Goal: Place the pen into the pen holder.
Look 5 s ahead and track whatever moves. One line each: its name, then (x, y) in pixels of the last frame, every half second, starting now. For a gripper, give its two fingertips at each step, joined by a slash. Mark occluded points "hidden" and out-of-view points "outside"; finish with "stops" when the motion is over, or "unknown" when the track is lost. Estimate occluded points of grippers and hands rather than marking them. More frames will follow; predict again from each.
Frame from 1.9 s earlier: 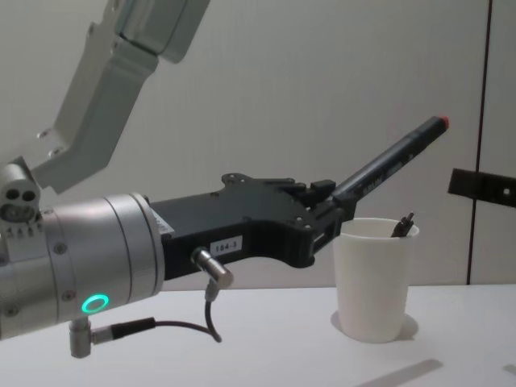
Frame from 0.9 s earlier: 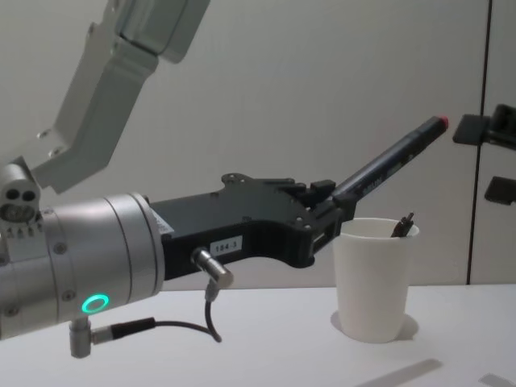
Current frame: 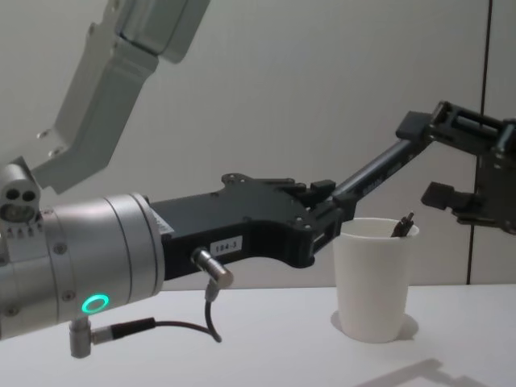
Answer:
black marker with red ends: (381, 167) (381, 167) (381, 167) (381, 167) (381, 167) (381, 167) (381, 167) (382, 167) (383, 167) (386, 165) (392, 158)
left gripper: (332, 187)/(352, 199) (332, 187)/(352, 199) (332, 187)/(352, 199) (332, 187)/(352, 199) (332, 187)/(352, 199) (332, 187)/(352, 199) (332, 187)/(352, 199) (330, 187)/(356, 201) (327, 186)/(362, 204) (322, 184)/(368, 208) (315, 181)/(376, 213)
right gripper: (401, 125)/(426, 194) (385, 123)/(410, 193) (369, 120)/(393, 191) (371, 119)/(395, 190) (371, 119)/(394, 191) (366, 114)/(389, 186) (365, 119)/(385, 178) (368, 126)/(386, 171) (372, 134)/(388, 164) (377, 135)/(393, 155) (385, 125)/(402, 143)

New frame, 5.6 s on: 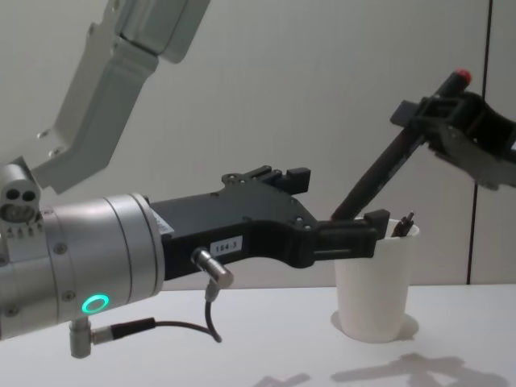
black marker with red ends: (400, 150) (415, 136) (431, 123) (434, 126) (419, 155) (403, 185) (398, 211) (392, 238) (388, 260) stops
left gripper: (306, 177)/(385, 219) (306, 177)/(385, 219) (306, 177)/(385, 219) (306, 177)/(385, 219) (306, 177)/(385, 219) (306, 177)/(385, 219) (306, 177)/(385, 219) (306, 177)/(385, 219) (306, 177)/(385, 219) (306, 177)/(385, 219) (284, 175)/(362, 214)
right gripper: (395, 113)/(414, 127) (406, 104)/(425, 115) (416, 96)/(437, 102) (417, 101)/(438, 105) (402, 128)/(424, 130) (387, 155)/(409, 156) (381, 155)/(419, 152) (375, 154)/(430, 149) (374, 148)/(443, 142) (403, 135)/(472, 132) (422, 153)/(493, 150)

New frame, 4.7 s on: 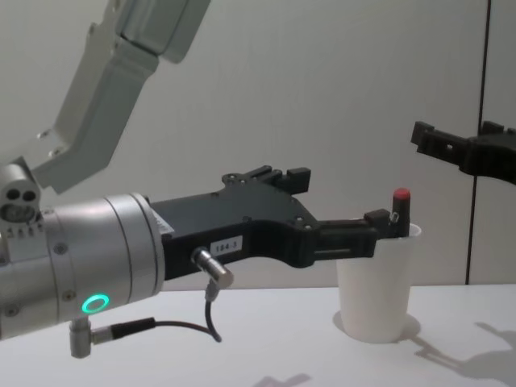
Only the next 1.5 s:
left gripper: (306, 177)/(385, 219) (270, 174)/(347, 210) (222, 172)/(297, 200) (191, 170)/(266, 195)
right gripper: (416, 133)/(485, 131) (426, 167)/(498, 163) (438, 199)/(511, 192) (443, 212)/(514, 203)

